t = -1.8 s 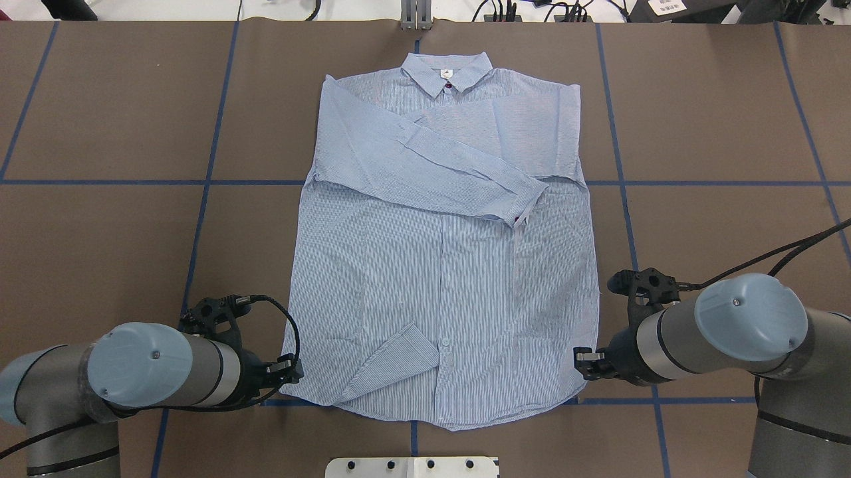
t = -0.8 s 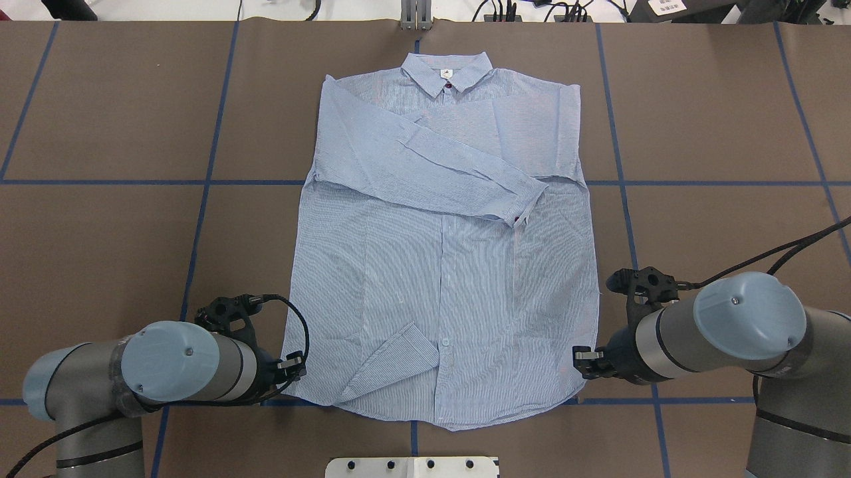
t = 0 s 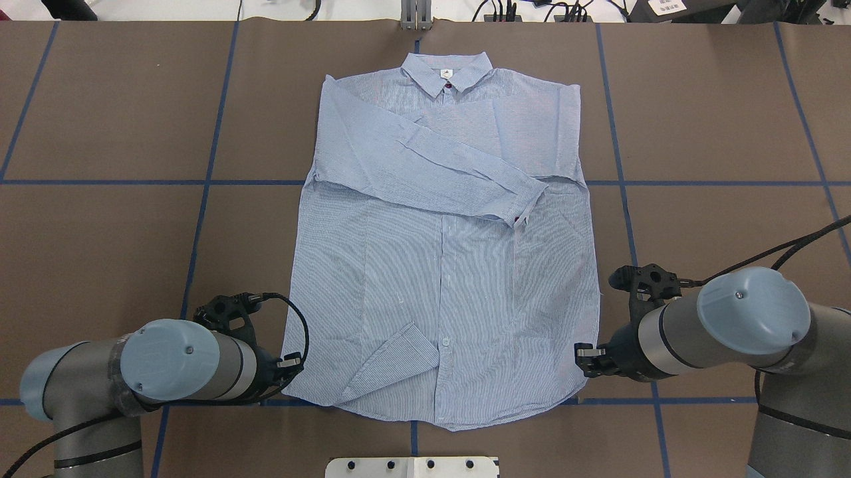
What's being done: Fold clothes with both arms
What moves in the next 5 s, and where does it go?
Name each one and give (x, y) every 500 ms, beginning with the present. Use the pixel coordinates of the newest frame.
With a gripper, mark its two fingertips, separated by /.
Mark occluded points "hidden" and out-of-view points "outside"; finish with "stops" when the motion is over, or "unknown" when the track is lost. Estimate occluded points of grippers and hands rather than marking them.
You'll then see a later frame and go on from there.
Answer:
light blue striped shirt: (445, 247) (445, 248) (438, 261) (431, 285) (426, 311) (421, 319) (421, 300) (420, 282) (420, 267) (419, 253) (416, 239)
robot's left gripper: (282, 377)/(283, 377) (280, 378)/(281, 378) (271, 383)/(272, 383) (253, 410)/(254, 409) (249, 468)/(250, 468) outside (259, 460)/(260, 460) (261, 362)/(262, 362) (246, 316)/(247, 316) (247, 284)/(248, 284) (239, 226)/(240, 225)
robot's right gripper: (586, 370)/(587, 370) (588, 372)/(589, 372) (589, 390)/(589, 390) (594, 418)/(594, 418) (598, 443)/(598, 443) (608, 468)/(609, 468) (600, 408)/(601, 408) (583, 341)/(583, 341) (589, 297)/(590, 297) (586, 260)/(586, 260) (569, 197)/(569, 197)

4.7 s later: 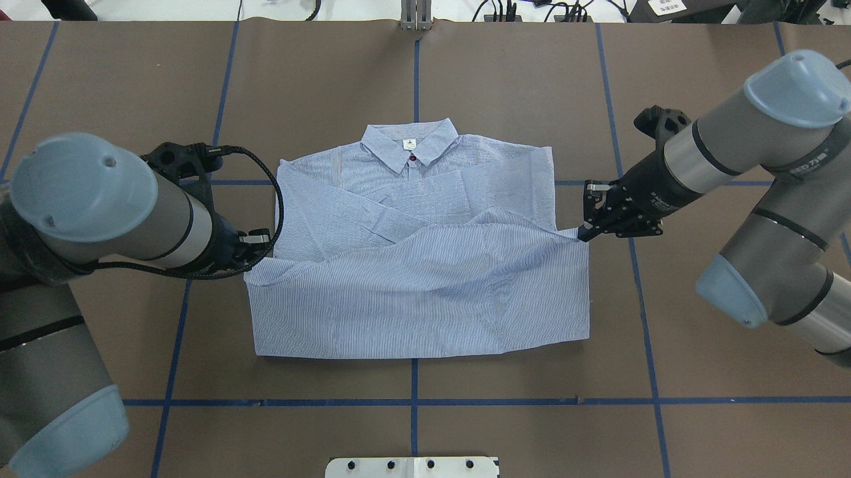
light blue striped shirt: (419, 248) (414, 234) (416, 228) (415, 223) stops
robot's left gripper: (246, 266)/(247, 265) (242, 204)/(242, 204) (260, 173)/(260, 173) (264, 161)/(264, 160) (260, 158)/(261, 158) (271, 152)/(272, 152) (273, 150)/(274, 150) (244, 143)/(282, 135) (225, 147)/(275, 136) stops
robot's right gripper: (580, 237)/(581, 237) (559, 181)/(560, 182) (548, 157)/(548, 157) (549, 148)/(549, 149) (546, 140)/(546, 141) (552, 141)/(553, 142) (552, 142)/(554, 143) (537, 133)/(571, 146) (534, 184)/(578, 199) (551, 251)/(597, 263) (547, 283)/(593, 293)

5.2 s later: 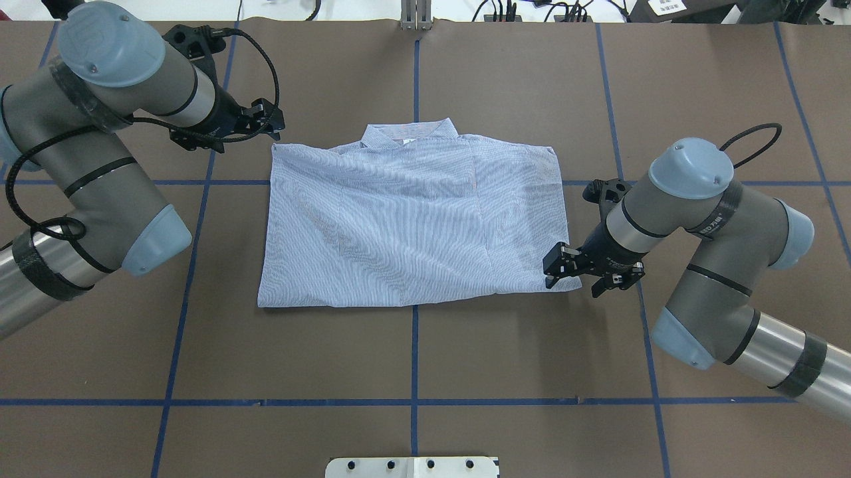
light blue striped shirt: (416, 219) (416, 219) (416, 219) (450, 253) (491, 296) (511, 326) stops
robot's left gripper: (225, 147)/(276, 136) (224, 147)/(275, 136) (224, 146)/(275, 135) (220, 145)/(272, 133) (215, 146)/(269, 135) (222, 158)/(276, 147) (269, 243)/(320, 227) (314, 325)/(361, 305) (317, 333)/(357, 315) (307, 337)/(344, 320) (312, 340)/(344, 326)
robot's right gripper: (548, 284)/(592, 292) (558, 286)/(577, 289) (569, 289)/(569, 289) (594, 327)/(595, 328) (639, 418)/(640, 418) (637, 452)/(647, 454) (585, 320)/(635, 335) (586, 244)/(636, 265) stops

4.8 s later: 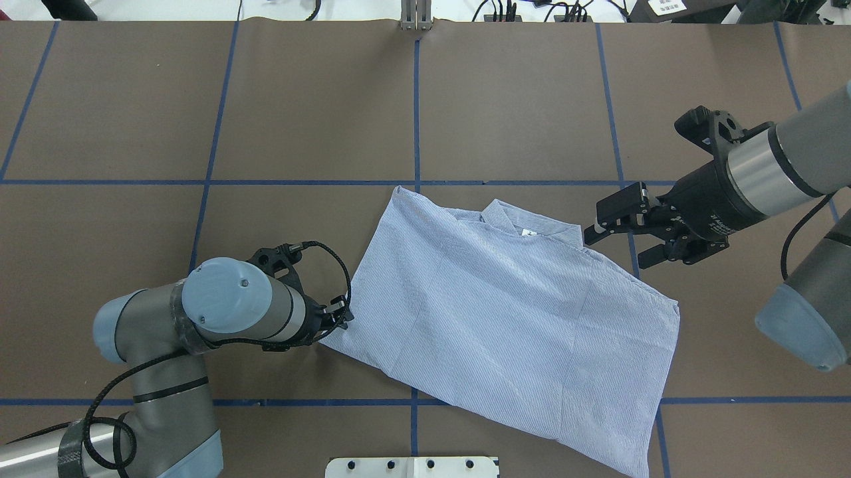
light blue striped shirt: (511, 327) (511, 327) (512, 327) (487, 311) (467, 286) (446, 255) (430, 230) stops
robot's left gripper: (310, 338)/(343, 323) (320, 342)/(344, 332) (334, 339)/(334, 338) (311, 278)/(311, 277) (326, 182)/(326, 182) (343, 112)/(343, 112) (362, 84)/(362, 84) (361, 86)/(381, 80) (321, 96)/(364, 84) (278, 121)/(322, 109) (242, 144)/(289, 132)
robot's right gripper: (586, 240)/(636, 262) (590, 236)/(639, 258) (592, 234)/(641, 257) (593, 232)/(642, 254) (594, 229)/(643, 251) (596, 226)/(644, 249) (595, 223)/(644, 246) (595, 216)/(644, 239) (586, 211)/(635, 232) (543, 230)/(593, 244) (509, 242)/(557, 252)

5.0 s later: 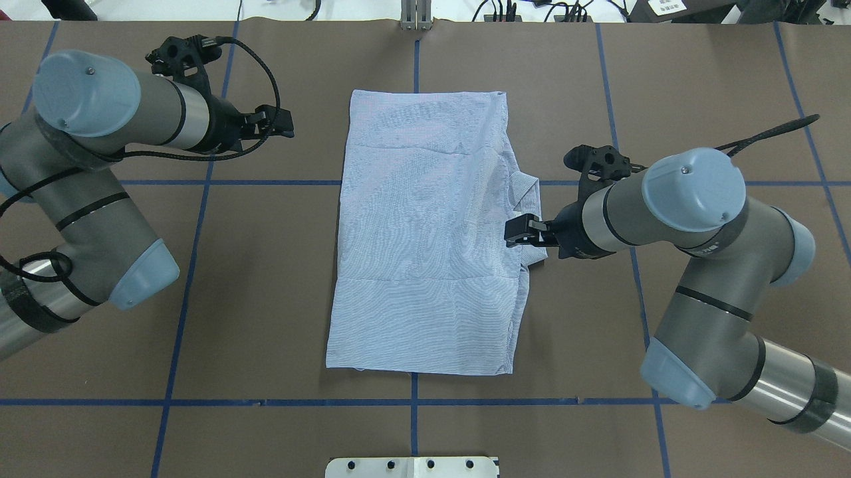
robot's left gripper: (244, 144)/(291, 131) (233, 148)/(281, 136) (231, 151)/(279, 138) (231, 157)/(279, 144) (214, 170)/(263, 157) (211, 177)/(259, 164) stops
robot's right gripper: (511, 242)/(559, 252) (497, 247)/(543, 256) (493, 262)/(537, 269) (493, 267)/(530, 274) (486, 261)/(523, 266) (483, 257)/(520, 260) (491, 258)/(526, 261) (498, 258)/(519, 260) (511, 257)/(511, 257) (521, 249)/(521, 249) (535, 256)/(535, 256)

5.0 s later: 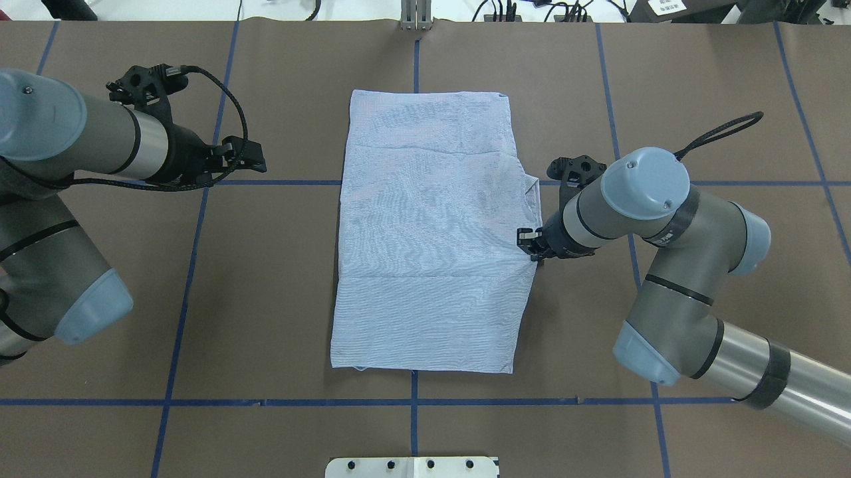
robot's left gripper: (214, 179)/(263, 166) (215, 179)/(264, 166) (245, 213)/(294, 200) (294, 281)/(342, 266) (309, 319)/(354, 308) (318, 336)/(355, 328) (322, 342)/(356, 335) (325, 343)/(354, 337) (329, 354)/(354, 349) (336, 354)/(351, 352) (346, 358)/(347, 358)
robot's right gripper: (534, 255)/(534, 255) (531, 265)/(539, 266) (499, 247)/(539, 252) (491, 225)/(541, 234) (491, 224)/(541, 235) (493, 222)/(543, 233) (494, 221)/(543, 232) (496, 218)/(545, 229) (497, 215)/(547, 227) (499, 215)/(549, 227) (488, 238)/(536, 260)

